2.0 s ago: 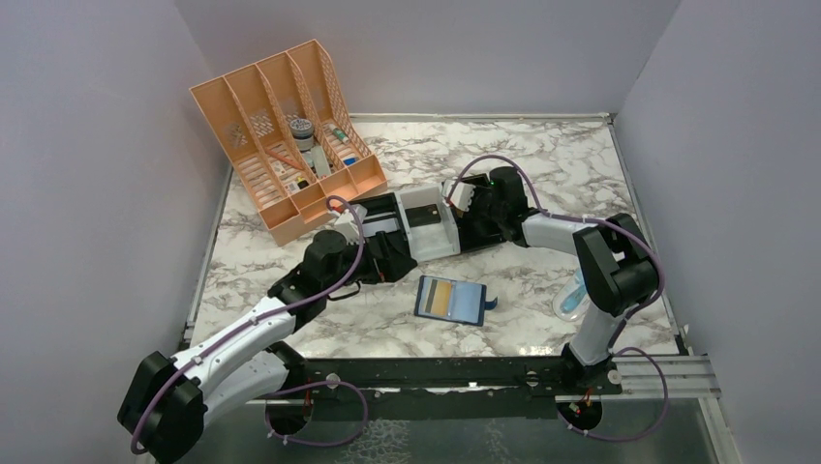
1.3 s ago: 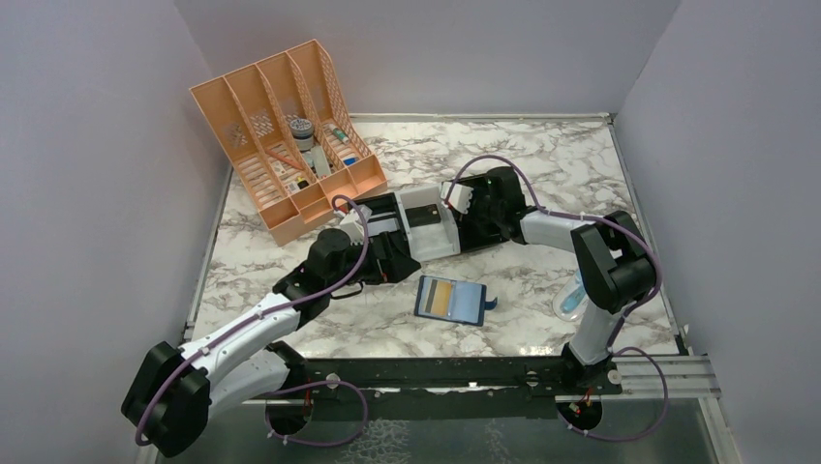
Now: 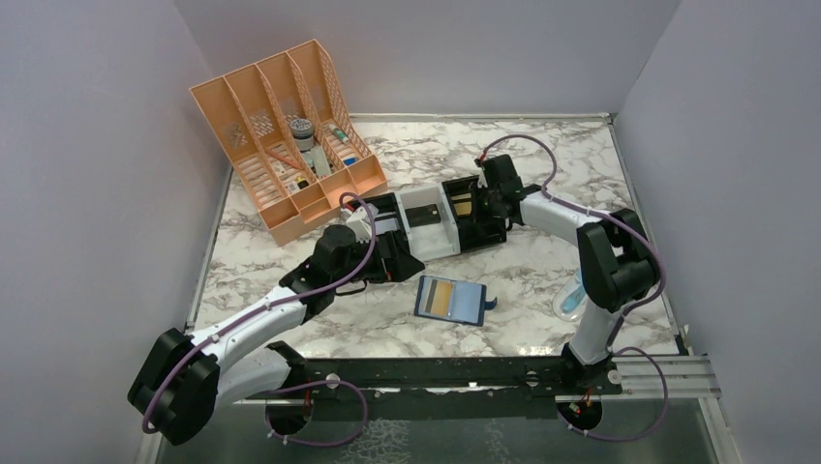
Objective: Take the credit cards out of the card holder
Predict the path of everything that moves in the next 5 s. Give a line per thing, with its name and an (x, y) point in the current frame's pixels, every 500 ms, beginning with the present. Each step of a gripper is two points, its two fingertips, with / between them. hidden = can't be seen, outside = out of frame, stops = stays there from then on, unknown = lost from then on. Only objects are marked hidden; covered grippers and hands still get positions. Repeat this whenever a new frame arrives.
robot's left gripper: (400, 266)/(424, 265) (399, 266)/(423, 264) (399, 266)/(423, 264) (401, 269)/(425, 268) (405, 272)/(428, 274) (418, 282)/(440, 286) (425, 289)/(445, 294) (422, 296)/(431, 299) stops
robot's right gripper: (471, 219)/(474, 218) (467, 217)/(470, 217) (465, 212)/(468, 212) (466, 211)/(472, 211) (465, 233)/(475, 234) (446, 288)/(450, 289) (444, 294)/(446, 296) stops

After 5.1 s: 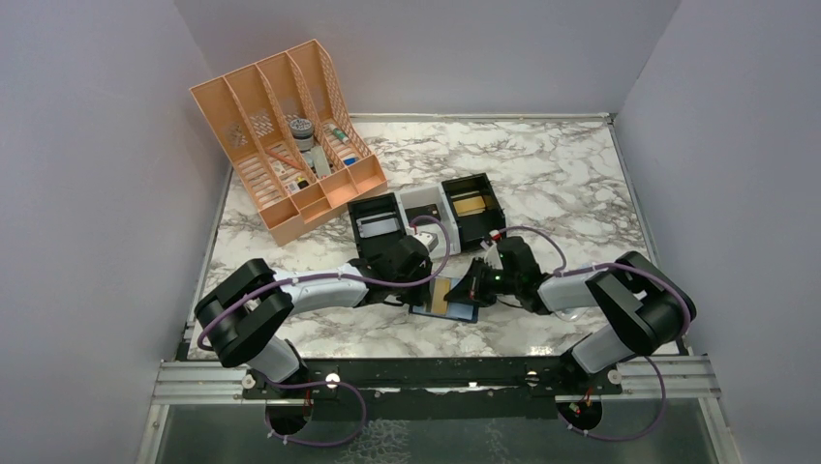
gold credit card with black stripe: (439, 296) (448, 296) (449, 296) (449, 296) (462, 280) (476, 262) (491, 242) (498, 204) (476, 192) (462, 201) hidden
robot's left gripper: (425, 297)/(429, 298) (424, 295)/(429, 296) (436, 286)/(442, 288) (437, 298)/(439, 298) (436, 298)/(438, 299) (435, 297)/(437, 298) (435, 281)/(440, 283) (405, 262)/(430, 269) (399, 267)/(425, 274) (399, 267)/(425, 273) (394, 272)/(421, 278)
robot's right gripper: (447, 298)/(447, 298) (457, 296)/(457, 296) (457, 297)/(457, 297) (456, 296)/(457, 297) (448, 297)/(450, 298) (460, 277)/(460, 277) (493, 246)/(493, 246) (497, 206)/(497, 206) (478, 192)/(478, 192) (471, 193)/(471, 193) (464, 191)/(464, 191)

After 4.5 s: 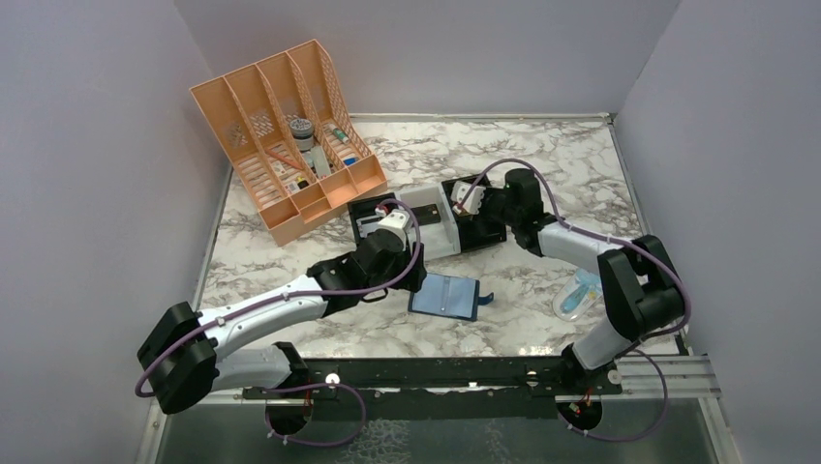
robot's left gripper: (399, 267)/(425, 273) (394, 272)/(421, 277) (394, 272)/(420, 278) (394, 275)/(421, 282) (397, 276)/(423, 283) (407, 284)/(432, 291) (413, 292)/(436, 297) (419, 295)/(436, 299) (431, 294)/(441, 297) (436, 299)/(439, 299) (434, 300)/(436, 301)
robot's right gripper: (472, 193)/(472, 193) (464, 190)/(464, 190) (464, 198)/(464, 196) (463, 206)/(465, 192) (461, 196)/(463, 181) (446, 197)/(470, 180) (455, 262)/(466, 265) (460, 286)/(470, 289) (460, 291)/(469, 294) stops

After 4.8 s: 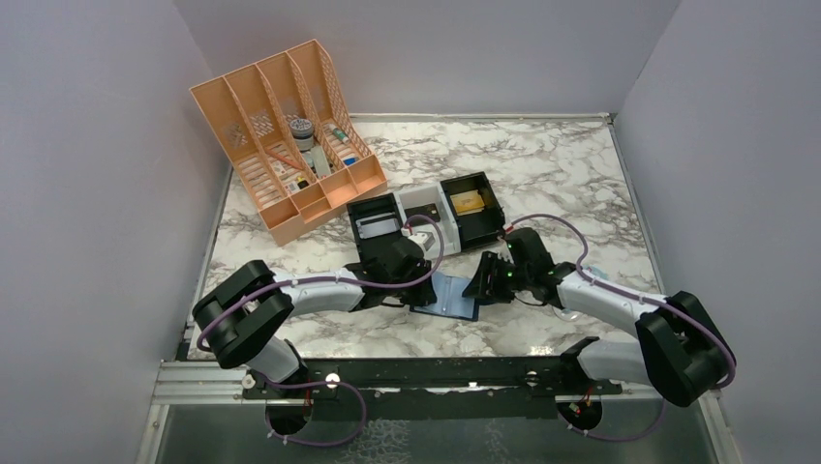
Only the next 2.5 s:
robot's left gripper: (434, 299)/(437, 300) (435, 303)/(436, 304) (436, 303)/(437, 304) (420, 297)/(440, 300) (387, 248)/(425, 254) (306, 204)/(347, 197)
robot's right gripper: (464, 294)/(475, 298) (456, 295)/(461, 297) (460, 294)/(460, 294) (467, 273)/(482, 274) (491, 204)/(525, 201) (523, 152)/(562, 153)

